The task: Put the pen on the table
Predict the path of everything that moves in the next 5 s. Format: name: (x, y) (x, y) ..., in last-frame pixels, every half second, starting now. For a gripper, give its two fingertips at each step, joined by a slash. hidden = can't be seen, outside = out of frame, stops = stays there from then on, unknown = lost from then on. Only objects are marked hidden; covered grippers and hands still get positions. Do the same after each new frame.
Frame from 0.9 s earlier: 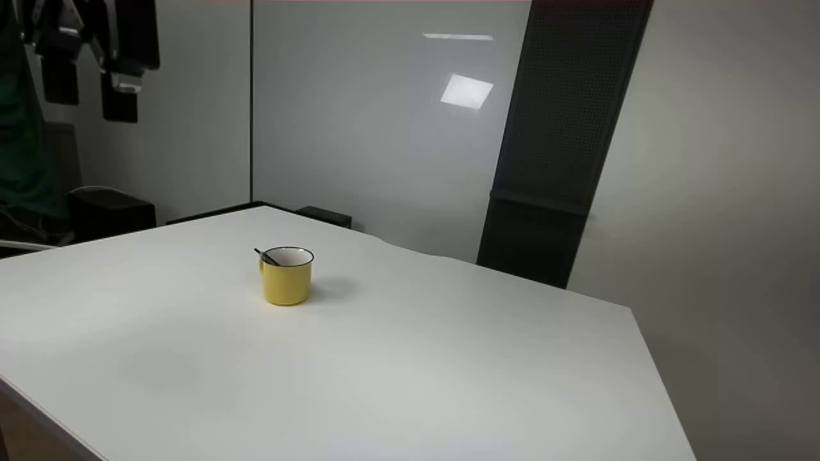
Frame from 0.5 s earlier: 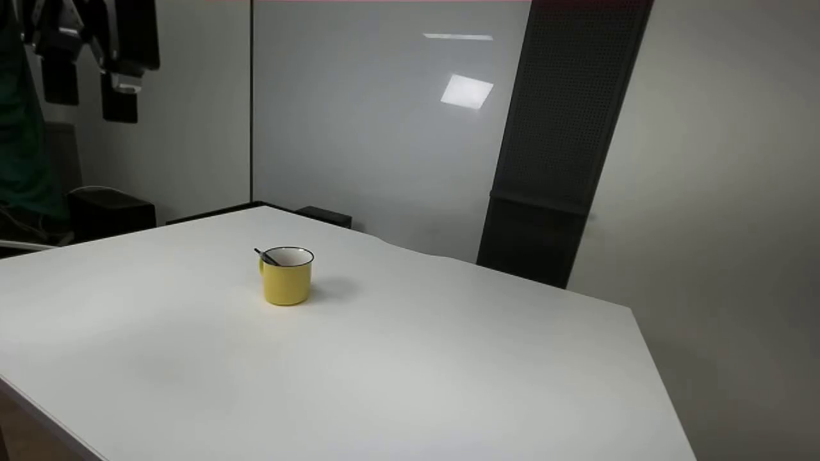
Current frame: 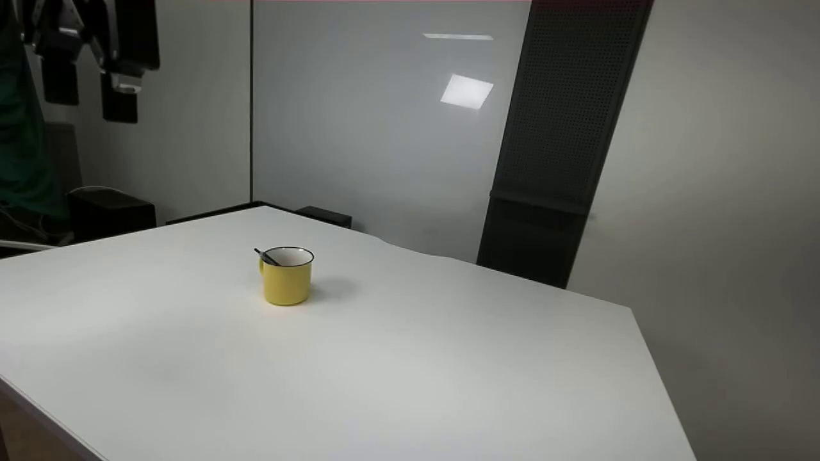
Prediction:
gripper: (123, 118)/(67, 101) (126, 118)/(71, 103) (267, 133)/(212, 129) (312, 169)/(264, 163) (316, 176)/(270, 170) (315, 205)/(273, 195) (299, 230)/(260, 221) (289, 239)/(252, 229) (284, 243)/(248, 233) (279, 253)/(245, 243) (271, 255)/(251, 249)

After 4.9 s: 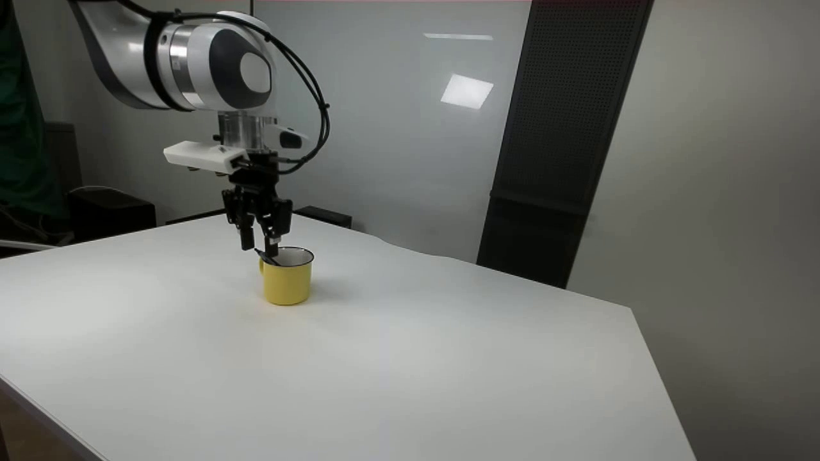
black pen: (278, 266) (284, 268) (286, 261) (287, 255) (294, 228) (303, 193) (314, 193) (326, 203) (344, 207) (354, 223) (357, 250)
gripper: (272, 255)/(249, 248) (271, 254)/(267, 253) (275, 254)/(273, 254) (275, 236)/(274, 236) (285, 203)/(284, 203) (293, 162)/(291, 162) (314, 158)/(312, 158) (330, 181)/(328, 180) (332, 179)/(330, 178) (367, 213)/(365, 212) (370, 244)/(368, 242)

